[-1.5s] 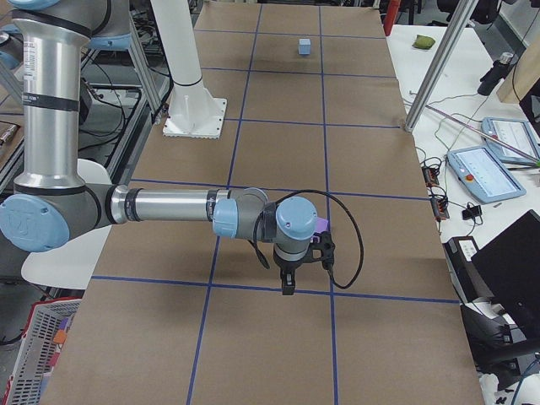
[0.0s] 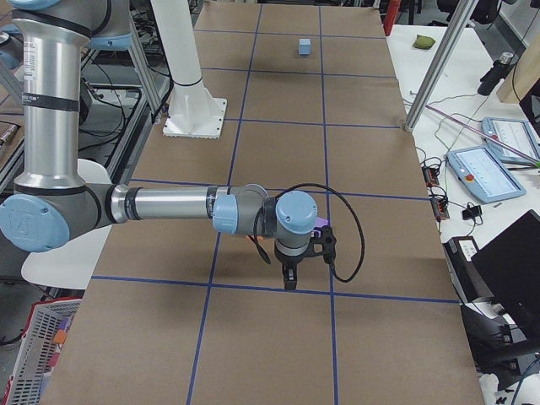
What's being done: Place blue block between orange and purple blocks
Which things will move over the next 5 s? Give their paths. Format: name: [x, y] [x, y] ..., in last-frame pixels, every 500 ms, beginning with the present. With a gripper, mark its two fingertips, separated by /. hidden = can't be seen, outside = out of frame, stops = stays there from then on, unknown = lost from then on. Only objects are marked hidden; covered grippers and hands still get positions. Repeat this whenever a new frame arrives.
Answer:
light blue block: [305, 46] [305, 46] [305, 46] [305, 46] [305, 46] [306, 46] [308, 46] [308, 55] [304, 81] [300, 101] [297, 119]
left gripper: [290, 289]/[290, 283] [294, 285]/[294, 279] [298, 281]/[298, 275] [299, 280]/[299, 274] [300, 279]/[300, 274] [302, 276]/[302, 270] [305, 271]/[305, 266] [317, 256]/[316, 251] [331, 211]/[330, 207] [333, 168]/[333, 164] [334, 129]/[335, 125]
right gripper: outside outside [305, 35]/[305, 31] [305, 41]/[305, 37] [305, 48]/[305, 43] [306, 48]/[306, 44] [308, 48]/[308, 43] [308, 57]/[308, 52] [304, 83]/[305, 78] [300, 103]/[301, 98] [298, 119]/[298, 113]

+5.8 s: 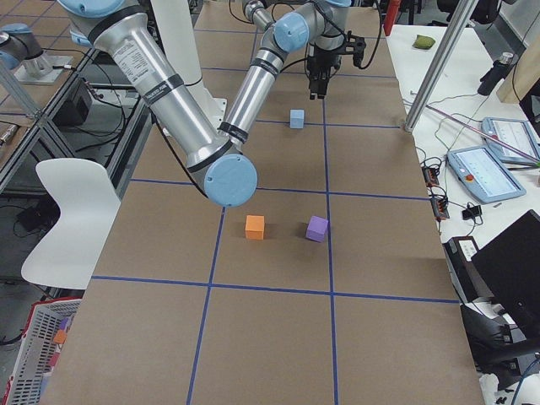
light blue block: [297, 119] [297, 119] [297, 119] [297, 119] [297, 119] [297, 119] [297, 118] [296, 114] [296, 140] [298, 180] [295, 199]
left gripper: [321, 99]/[322, 96] [313, 102]/[314, 99] [306, 105]/[306, 101] [301, 110]/[301, 106] [299, 119]/[299, 113] [298, 122]/[298, 116] [296, 122]/[297, 115] [294, 118]/[296, 112] [295, 145]/[296, 137] [298, 186]/[298, 177] [295, 205]/[296, 196]
right gripper: [312, 100]/[312, 94] [315, 72]/[315, 67] [318, 44]/[318, 40] [320, 28]/[320, 25] [320, 26]/[320, 23] [320, 26]/[320, 23] [320, 25]/[320, 23] [320, 23]/[320, 21] [318, 18]/[318, 16] [316, 11]/[316, 9] [315, 10]/[315, 7]

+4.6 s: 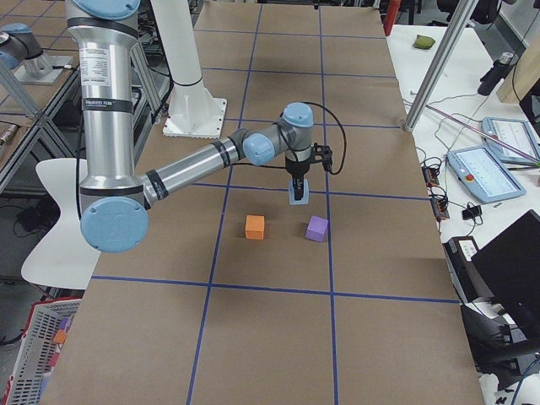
light blue block: [299, 192] [294, 202] [289, 213] [285, 223] [284, 224] [284, 224] [284, 224] hidden hidden hidden hidden
left gripper: [299, 198]/[299, 188] [294, 208]/[294, 199] [289, 218]/[290, 209] [285, 229]/[286, 219] [286, 231]/[287, 220] [288, 230]/[289, 217] [291, 235]/[291, 224] [290, 269]/[290, 260] [297, 287]/[297, 279] [309, 296]/[309, 289] [318, 305]/[318, 298]

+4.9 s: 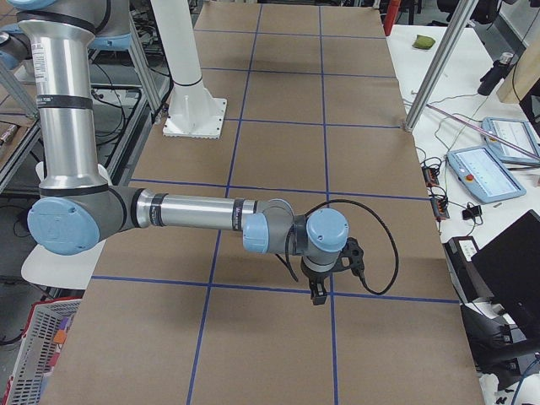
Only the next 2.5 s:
left gripper: [319, 305]/[319, 298] [315, 305]/[315, 298] [310, 305]/[310, 299] [306, 305]/[306, 298] [302, 305]/[302, 298] [300, 305]/[300, 298]

